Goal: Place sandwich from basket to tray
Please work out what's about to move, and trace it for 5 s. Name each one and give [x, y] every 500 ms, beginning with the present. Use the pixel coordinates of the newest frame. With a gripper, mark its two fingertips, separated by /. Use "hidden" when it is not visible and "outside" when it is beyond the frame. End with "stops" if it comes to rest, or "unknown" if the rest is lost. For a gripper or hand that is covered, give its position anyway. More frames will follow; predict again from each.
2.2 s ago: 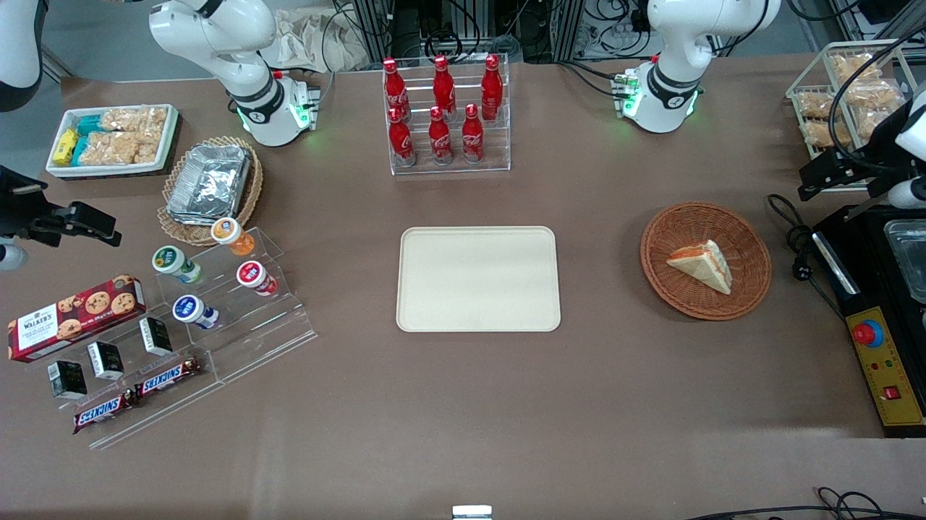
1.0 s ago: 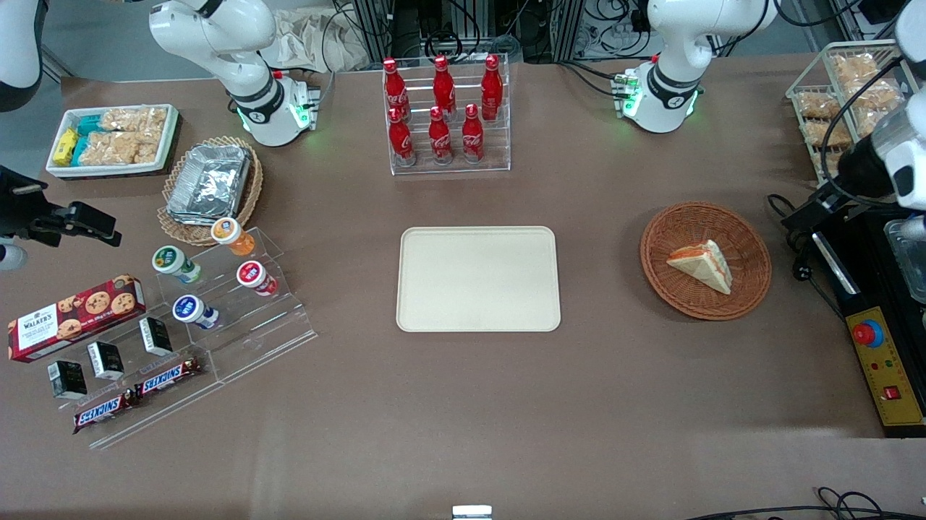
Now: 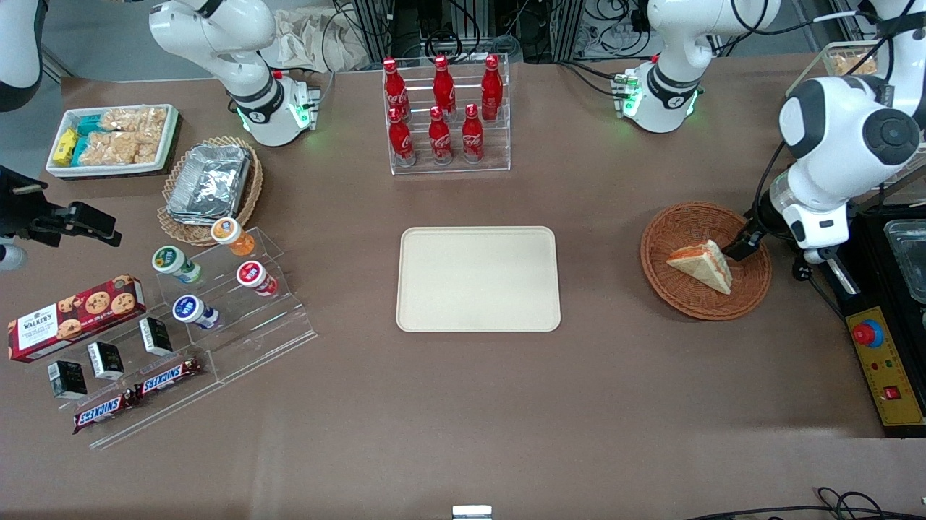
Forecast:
wrapped triangular sandwich: [703, 264] [703, 264] [703, 264] [704, 264] [707, 261] [711, 258] [729, 246] [777, 217] [805, 195] [767, 189] [689, 204]
gripper: [728, 253]/[748, 220] [720, 257]/[737, 226] [709, 263]/[725, 233] [700, 266]/[716, 239] [701, 262]/[708, 250] [702, 261]/[706, 254] [718, 245]/[724, 237] [770, 213]/[779, 205] [805, 186]/[817, 180] [763, 169]/[779, 165] [672, 178]/[687, 174]

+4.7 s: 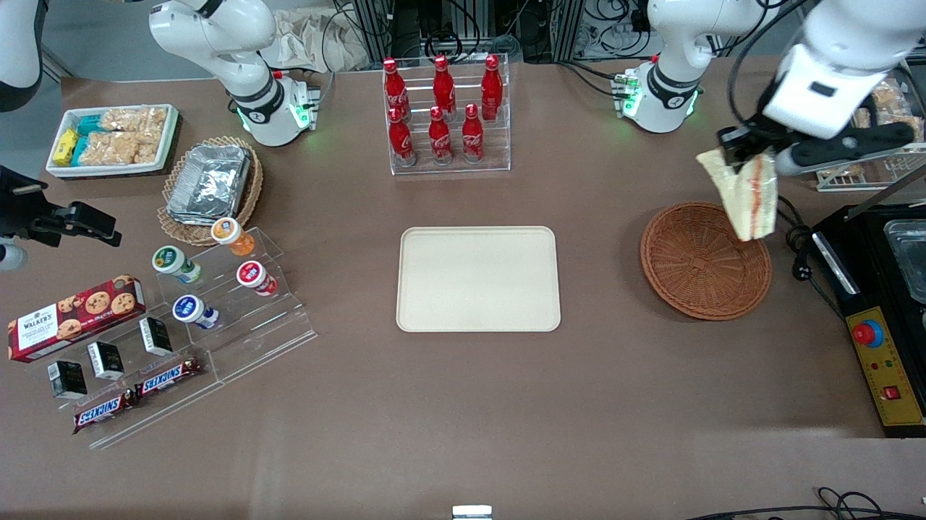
wrapped triangular sandwich: [744, 189] [664, 211] [606, 231] [579, 249] [552, 267] [536, 278] stops
gripper: [736, 171]/[751, 168] [650, 181]/[665, 178] [575, 222]/[589, 219] [533, 240]/[545, 239] [528, 254]/[538, 254] [529, 266]/[539, 266] [521, 267]/[544, 267] [514, 267]/[551, 266] [514, 271]/[552, 270] [538, 257]/[581, 249] [602, 237]/[656, 222]

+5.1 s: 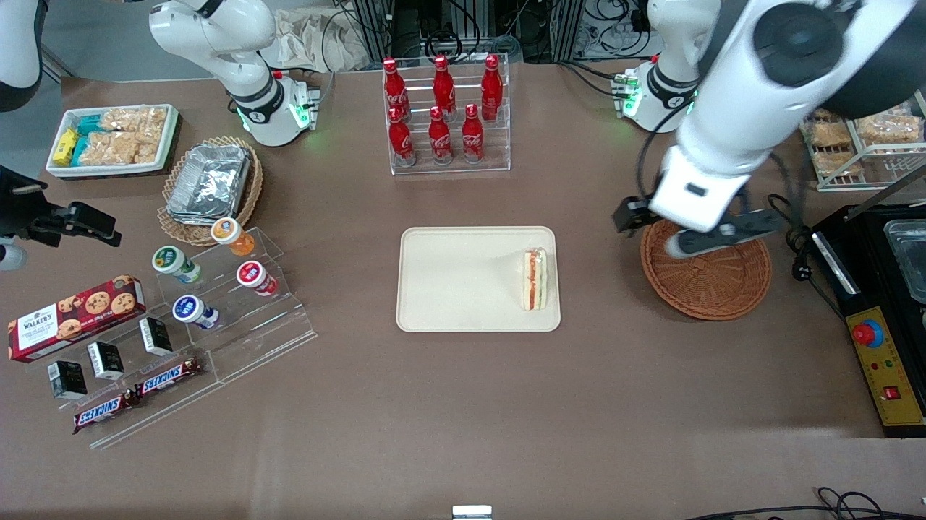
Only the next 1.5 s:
gripper: [630, 234]/[685, 218] [742, 222]/[800, 210] [775, 220]/[833, 213] [780, 207]/[839, 204]

